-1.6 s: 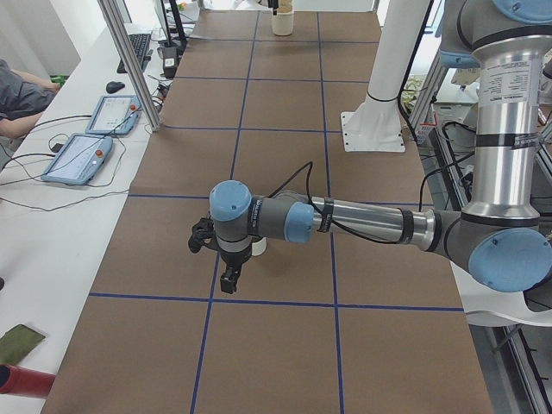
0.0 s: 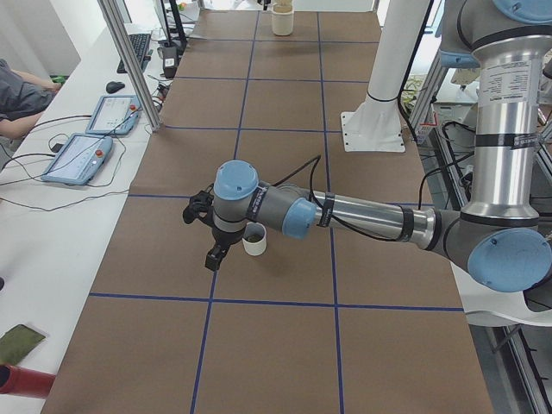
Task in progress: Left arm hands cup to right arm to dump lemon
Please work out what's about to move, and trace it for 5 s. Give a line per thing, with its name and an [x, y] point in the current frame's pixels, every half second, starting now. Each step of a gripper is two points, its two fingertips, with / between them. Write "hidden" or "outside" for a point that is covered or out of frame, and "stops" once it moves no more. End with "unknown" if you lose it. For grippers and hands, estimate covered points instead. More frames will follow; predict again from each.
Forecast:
white cup with handle: [254, 240] [254, 240] [254, 240] [254, 240] [254, 240] [255, 239] [255, 239] [251, 227] [233, 183] [214, 148] [204, 122]
robot's left gripper: [216, 267]/[233, 241] [208, 254]/[227, 230] [224, 249]/[237, 225] [236, 252]/[244, 228] [245, 253]/[252, 229] [249, 247]/[253, 235] [251, 241]/[252, 240] [251, 224]/[251, 223] [233, 187]/[233, 187] [213, 143]/[213, 142] [202, 120]/[201, 119]
robot's right gripper: [266, 10]/[260, 3] [256, 14]/[249, 6] [254, 29]/[246, 22] [253, 34]/[245, 27] [253, 35]/[245, 27] [253, 35]/[245, 27] [253, 35]/[245, 27] [250, 33]/[242, 26] [243, 33]/[234, 25] [234, 44]/[225, 33] [235, 61]/[226, 47]

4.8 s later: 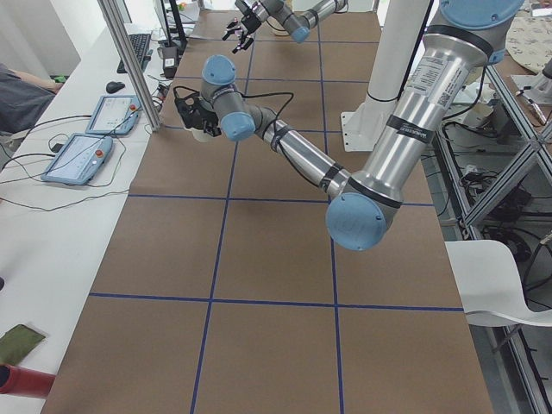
white cup with handle: [202, 129] [208, 112] [215, 96] [221, 79] [226, 75] [230, 73] [233, 71] [235, 68] stops
robot's left gripper: [205, 128]/[204, 127] [206, 106]/[205, 106] [219, 90]/[219, 90] [231, 80]/[230, 80] [236, 77]/[236, 77] [240, 75]/[240, 75] [244, 73]/[244, 72] [245, 69]/[245, 68] stops
robot's right gripper: [233, 55]/[224, 42] [239, 68]/[231, 52] [240, 75]/[233, 58] stops

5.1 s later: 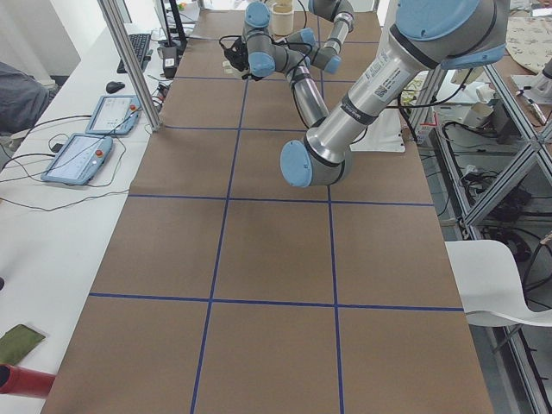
white cup with handle: [237, 66] [238, 65] [238, 64] hidden hidden hidden [248, 9] [260, 4] hidden hidden hidden
robot's left gripper: [247, 68]/[247, 68] [252, 68]/[248, 62] [254, 73]/[242, 54] [240, 98]/[233, 78] [228, 139]/[231, 118] [211, 178]/[222, 158] [209, 188]/[221, 167] [205, 198]/[219, 177] [204, 198]/[218, 177] stops
robot's right gripper: [242, 77]/[235, 59] [242, 77]/[236, 61] [242, 75]/[236, 59] [236, 63]/[232, 50] [234, 48]/[230, 37] [238, 34]/[235, 24] [249, 18]/[247, 11] [262, 7]/[260, 3] [268, 2]/[267, 2] outside/[273, 1] outside

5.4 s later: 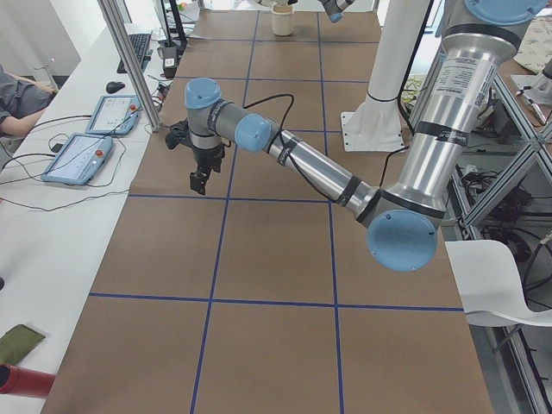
white cup with handle: hidden hidden hidden hidden hidden hidden hidden hidden [263, 2] [256, 4] [250, 5]
robot's left gripper: [202, 192]/[217, 172] [200, 190]/[215, 170] [199, 189]/[214, 169] [199, 188]/[214, 168] [199, 188]/[214, 168] [199, 188]/[214, 168] [199, 189]/[214, 169] [200, 190]/[214, 170] [200, 192]/[215, 172] [199, 193]/[213, 172] [201, 175]/[210, 154]
robot's right gripper: outside/[280, 0] outside outside outside outside outside outside outside outside outside [250, 11]/[245, 5]

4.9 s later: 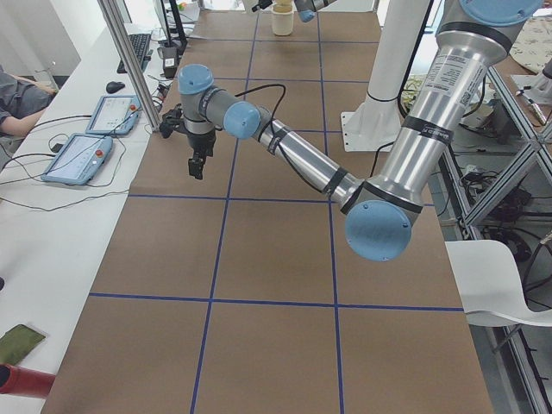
white cup with handle: [250, 5] hidden hidden hidden hidden hidden [231, 80] stops
robot's left gripper: [200, 179]/[210, 158] [215, 145]/[220, 125] [227, 120]/[229, 101] [226, 109]/[226, 90] [230, 103]/[229, 83] [235, 94]/[231, 75] [235, 93]/[230, 75] [238, 93]/[232, 75] [238, 90]/[235, 78] stops
robot's right gripper: [252, 9]/[248, 3] [236, 38]/[230, 30] [233, 71]/[228, 61] [229, 83]/[224, 70] [232, 88]/[226, 72] [235, 91]/[229, 75] stops

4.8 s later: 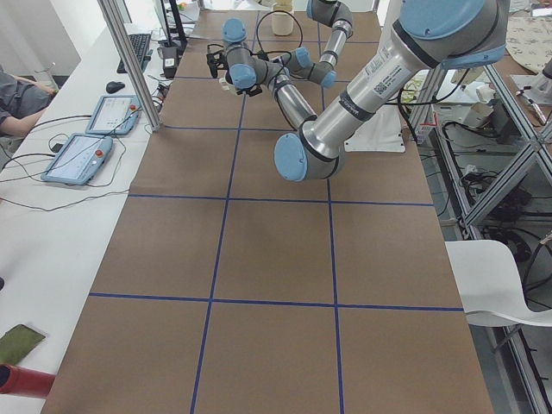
white cup with handle: [233, 81] [233, 81] [233, 81] [233, 81] [232, 82] [232, 83] [232, 83] [231, 84] [229, 86] [225, 98] [221, 113]
robot's left gripper: [239, 89]/[236, 80] [239, 89]/[236, 80] [239, 89]/[236, 81] [238, 89]/[237, 82] [237, 88]/[237, 87] [237, 88]/[237, 87] [237, 88]/[237, 88] [236, 89]/[236, 88] [234, 91]/[233, 90] [230, 96]/[229, 95] [222, 121]/[222, 120]
robot's right gripper: [237, 92]/[232, 76] [237, 91]/[232, 76] [237, 91]/[232, 75] [237, 91]/[232, 75] [237, 91]/[232, 75] [239, 92]/[233, 74] [249, 87]/[243, 70] [258, 82]/[252, 65] [250, 76]/[244, 61] [231, 65]/[226, 51] [226, 38]/[223, 27]

